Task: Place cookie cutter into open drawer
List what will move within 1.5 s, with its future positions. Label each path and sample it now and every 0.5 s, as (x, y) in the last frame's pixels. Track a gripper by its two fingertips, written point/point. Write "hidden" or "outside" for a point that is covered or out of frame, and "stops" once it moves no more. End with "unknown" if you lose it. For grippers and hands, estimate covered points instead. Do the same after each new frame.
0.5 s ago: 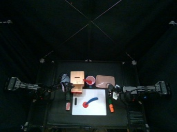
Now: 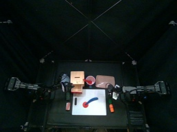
metal cookie cutter: (110, 94) (105, 93) (89, 88) (81, 87)
robot's left gripper: (72, 83)/(74, 86) (72, 83)/(74, 86) (71, 79)/(73, 82) (70, 78)/(72, 81)
robot's right gripper: (110, 97)/(111, 92) (109, 95)/(109, 93) (95, 90)/(96, 88) (82, 89)/(82, 86)

